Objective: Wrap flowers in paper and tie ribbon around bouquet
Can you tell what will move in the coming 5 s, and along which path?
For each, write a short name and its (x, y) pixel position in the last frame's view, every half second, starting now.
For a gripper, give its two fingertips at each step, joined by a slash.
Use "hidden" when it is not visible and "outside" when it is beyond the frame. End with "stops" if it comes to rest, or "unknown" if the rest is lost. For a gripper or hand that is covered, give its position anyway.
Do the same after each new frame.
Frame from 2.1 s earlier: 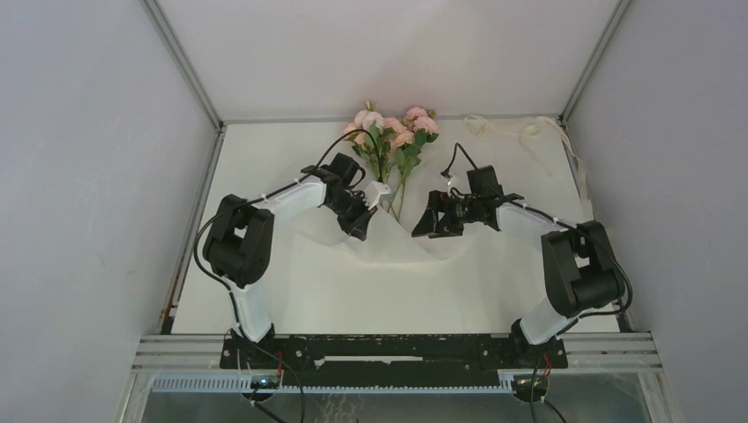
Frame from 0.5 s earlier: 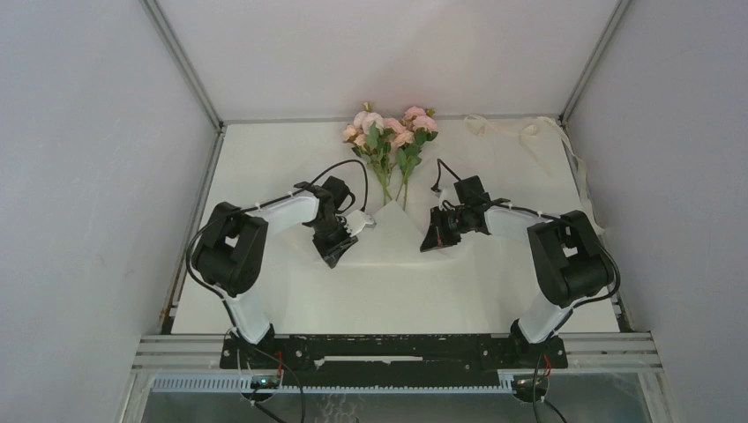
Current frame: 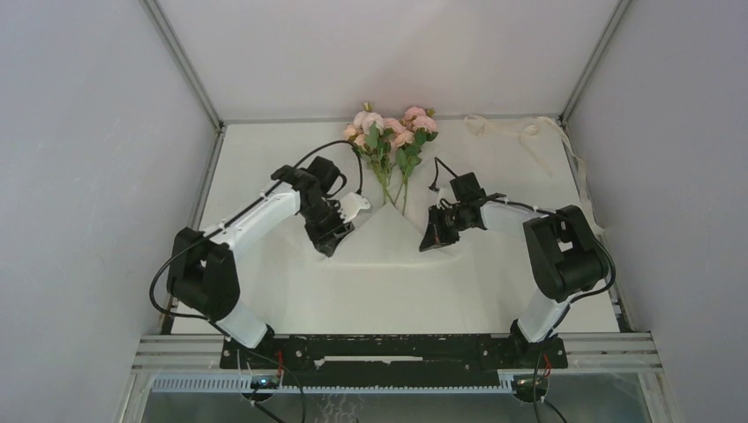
robot's left gripper: (327, 245)/(332, 256) (364, 250)/(367, 254) (365, 251)/(368, 254) (366, 247)/(370, 252) (393, 234)/(398, 240) (395, 232)/(400, 238) (398, 232)/(404, 237) (398, 231)/(404, 235) (398, 230)/(404, 235) (398, 230)/(404, 235) (392, 228)/(401, 234)
robot's right gripper: (420, 248)/(420, 248) (426, 245)/(432, 246) (427, 253)/(442, 261) (421, 258)/(433, 269) (427, 252)/(438, 263) (439, 252)/(439, 253) (444, 240)/(444, 240) (427, 242)/(446, 245) (439, 239)/(456, 252) (455, 246)/(455, 246) (449, 231)/(449, 231)

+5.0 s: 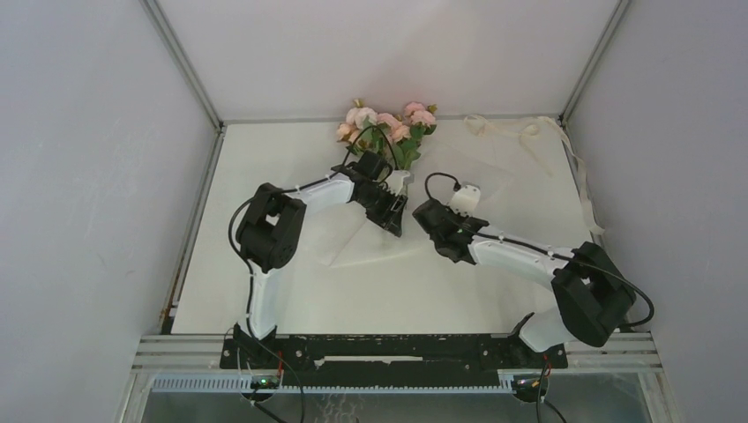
white wrapping paper: (389, 197) (391, 202) (381, 198) (353, 199) (353, 204) (353, 204) (353, 204) (353, 207) stops
pink flower bunch: (407, 145) (408, 146) (407, 147) (404, 148) (401, 148) (401, 148) (401, 148) (401, 148) (397, 151) stops
robot's left gripper: (390, 228)/(400, 234) (362, 221)/(375, 228) (372, 239)/(374, 239) (375, 238)/(375, 238) (362, 228)/(370, 229) (316, 186)/(331, 184) (357, 212)/(369, 210) (361, 214)/(361, 214) (360, 219)/(360, 219) stops
robot's right gripper: (448, 229)/(448, 229) (452, 230)/(452, 230) (432, 227)/(432, 227) (386, 233)/(386, 233) (374, 249)/(374, 249) (375, 250)/(375, 250) (375, 251)/(375, 251) (374, 256)/(378, 249) (372, 239)/(382, 231) (386, 248)/(392, 245) (394, 263)/(394, 263)

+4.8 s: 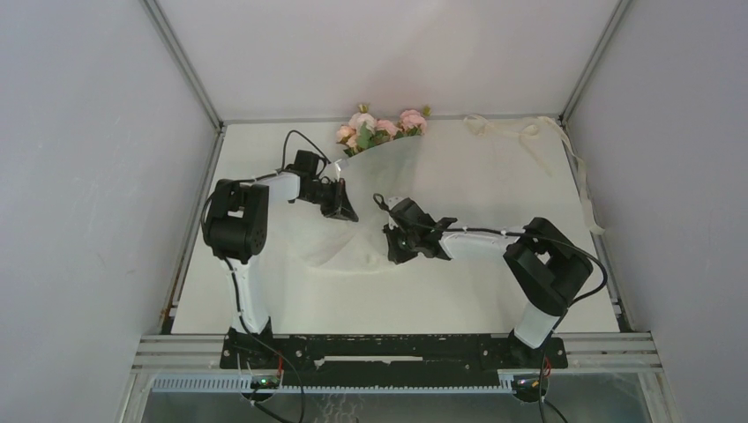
white wrapping paper: (349, 208) (347, 209) (347, 209) (347, 209) (347, 210) (347, 210) (347, 210) (346, 209) (345, 209) (354, 204) (367, 202)
robot's left gripper: (357, 219)/(357, 219) (355, 224)/(355, 224) (354, 223)/(354, 223) (353, 225)/(353, 225) (353, 225)/(353, 225) (281, 200)/(300, 194) (278, 230)/(296, 215) (258, 244)/(277, 227) (284, 239)/(290, 233) (307, 219)/(307, 219) (379, 208)/(379, 208)
robot's right gripper: (390, 257)/(390, 257) (405, 275)/(409, 273) (383, 252)/(383, 252) (393, 266)/(393, 266) (362, 250)/(362, 250) stops

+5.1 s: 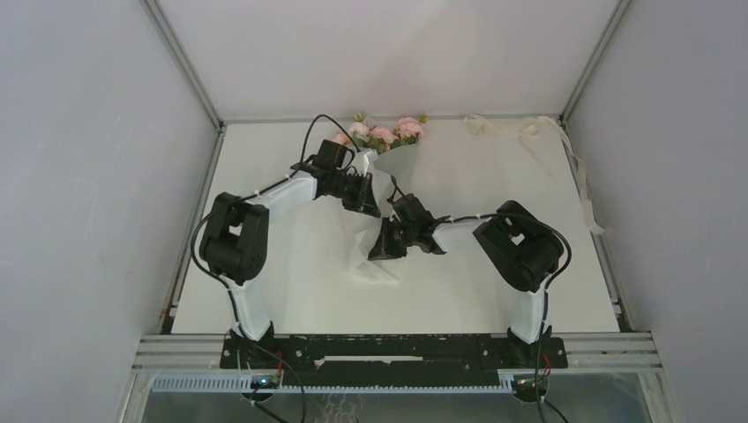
white wrapping paper: (370, 202) (373, 204) (375, 206) (377, 208) (378, 209) (379, 209) (380, 209) stops
robot's left gripper: (380, 215)/(380, 215) (378, 225)/(378, 225) (384, 225)/(384, 225) (398, 227)/(398, 227) (393, 235)/(393, 235) (394, 235)/(394, 235) (394, 235)/(394, 235) (394, 235)/(394, 235) (392, 236)/(392, 236) (390, 235)/(390, 235) (403, 236)/(403, 236)
robot's right gripper: (370, 256)/(370, 256) (385, 242)/(385, 242) (403, 236)/(404, 236) (402, 240)/(402, 240) (412, 207)/(417, 212) (399, 182)/(405, 188) (391, 184)/(395, 189) (402, 190)/(402, 190) (428, 190)/(428, 190) (412, 197)/(412, 197) (403, 196)/(403, 196)

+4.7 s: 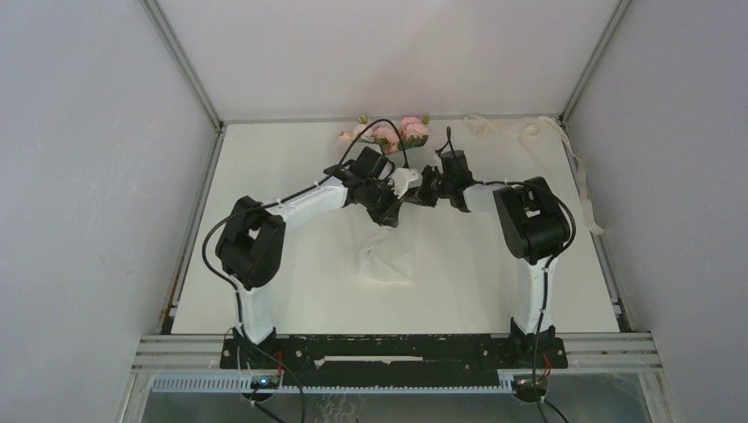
white wrapping paper: (382, 207) (387, 209) (386, 210) (374, 216) stops
robot's left gripper: (398, 226)/(398, 226) (401, 241)/(401, 241) (400, 240)/(400, 240) (399, 237)/(399, 237) (395, 246)/(395, 246) (396, 245)/(396, 245) (397, 245)/(397, 245) (396, 244)/(397, 247) (389, 215)/(395, 230) (367, 204)/(384, 208) (381, 213)/(391, 214)
robot's right gripper: (402, 196)/(402, 196) (407, 194)/(411, 197) (420, 216)/(423, 217) (391, 227)/(391, 227) (402, 221)/(404, 223) (407, 164)/(417, 170) (373, 186)/(384, 191) (384, 188)/(384, 188) (390, 190)/(390, 190) stops

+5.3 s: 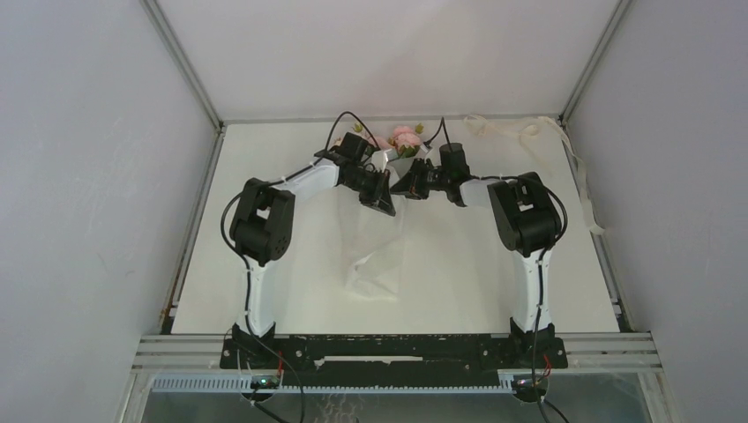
white wrapping paper: (372, 220) (374, 219) (374, 219) (376, 217) (379, 217) (380, 217) (382, 217) (386, 215) stops
robot's left gripper: (395, 214)/(395, 214) (400, 209)/(400, 209) (402, 210)/(402, 210) (392, 207)/(398, 210) (386, 270)/(387, 272) (385, 300)/(384, 307) (396, 260)/(397, 272) (398, 272)/(397, 284) stops
robot's right gripper: (390, 190)/(391, 191) (406, 193)/(415, 197) (398, 219)/(406, 222) (406, 224)/(406, 224) (411, 228)/(411, 228) (414, 229)/(414, 229) (412, 227)/(412, 227) (463, 207)/(470, 213) (518, 141)/(534, 150) (511, 150)/(531, 155) (512, 133)/(531, 141)

